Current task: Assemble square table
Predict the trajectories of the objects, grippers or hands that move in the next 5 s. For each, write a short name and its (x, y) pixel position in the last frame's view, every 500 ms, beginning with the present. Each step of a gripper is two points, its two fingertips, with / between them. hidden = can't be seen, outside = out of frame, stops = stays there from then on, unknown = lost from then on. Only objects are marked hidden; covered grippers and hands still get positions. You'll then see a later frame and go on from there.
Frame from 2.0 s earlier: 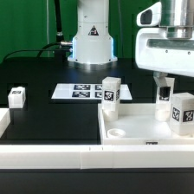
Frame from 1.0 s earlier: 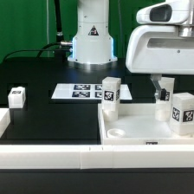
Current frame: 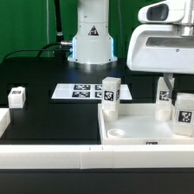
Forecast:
white table leg with tags: (186, 117) (182, 117) stops
gripper: (178, 99)/outside (180, 99)/outside (182, 98)/(192, 102) (170, 97)/outside (163, 99)/outside (164, 100)/outside (174, 100)/(191, 100) (174, 99)/(192, 102) (177, 98)/(190, 102) (171, 97)/outside (166, 99)/outside

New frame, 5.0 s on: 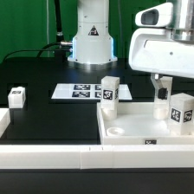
gripper: (166, 99)/outside (168, 102)/outside (168, 103)/outside (176, 103)/(192, 103) (174, 102)/(192, 104) (177, 101)/(192, 105) (177, 101)/(192, 106) (166, 100)/outside (163, 102)/outside (164, 104)/outside (174, 104)/(190, 103)

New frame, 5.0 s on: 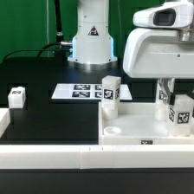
white square tabletop: (142, 125) (139, 124) (135, 123) (133, 123) stops
white table leg with tags: (180, 117) (175, 117) (167, 117) (164, 117) stops
gripper: (174, 104)/(190, 103) (170, 103)/(188, 105) (155, 101)/(171, 105) (128, 72)/(164, 76) (107, 65)/(143, 69) (50, 72)/(84, 75) (44, 73)/(78, 76) (42, 73)/(77, 76) (42, 73)/(77, 76) (24, 76)/(60, 78) outside/(29, 85)

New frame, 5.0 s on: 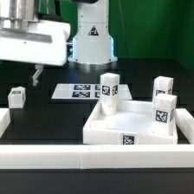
white table leg with tags: (17, 97) (17, 97) (17, 97) (17, 97) (17, 97) (17, 97) (17, 97) hidden hidden hidden (36, 87)
gripper: outside/(29, 85) outside/(27, 88) outside/(14, 87) outside/(23, 90) outside/(21, 94) outside/(22, 97) outside/(23, 97) outside/(29, 100) (7, 100)/(23, 100) (20, 94)/(33, 94) (27, 89)/(41, 89)

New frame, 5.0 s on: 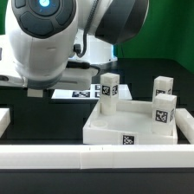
white table leg with tags: (36, 87) (48, 81) (53, 84) (68, 88) (79, 90) (87, 92) (90, 93) (93, 95) (99, 100) (100, 101) (100, 105)
gripper: (27, 89)/(41, 89) (42, 77)/(57, 78) (43, 79)/(58, 81) (56, 79)/(72, 81) (70, 73)/(87, 75) (83, 77)/(100, 79) (81, 76)/(98, 78) (84, 79)/(101, 80) (93, 85)/(109, 86) (93, 85)/(109, 86) (93, 90)/(109, 92)

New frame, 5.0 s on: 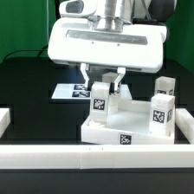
white table leg with tags: (111, 91) (105, 92) (105, 92) (105, 92) (105, 92) (105, 92) (105, 92) (105, 92) (105, 92) (105, 92) (103, 92)
white table leg with tags: (164, 96) (158, 95) (158, 95) (158, 95) (158, 95) (158, 95) (158, 95) (158, 95) (158, 95) (157, 95) (156, 94)
white table leg with tags: (162, 117) (162, 116) (162, 116) (162, 116) (162, 116) (162, 116) (162, 116) (162, 116) (162, 116) (163, 115) (165, 114)
white table leg with tags: (100, 105) (99, 107) (94, 106) (94, 106) (94, 106) (94, 106) (94, 106) (95, 106) (96, 106) (98, 107) (100, 108)
gripper: (93, 90)/(109, 92) (93, 92)/(109, 94) (79, 81)/(116, 85) (70, 72)/(110, 76) (75, 78)/(115, 80) (69, 81)/(106, 80) (73, 88)/(110, 88) (88, 90)/(104, 90) (88, 90)/(104, 90) (93, 89)/(103, 93) (96, 89)/(105, 94)

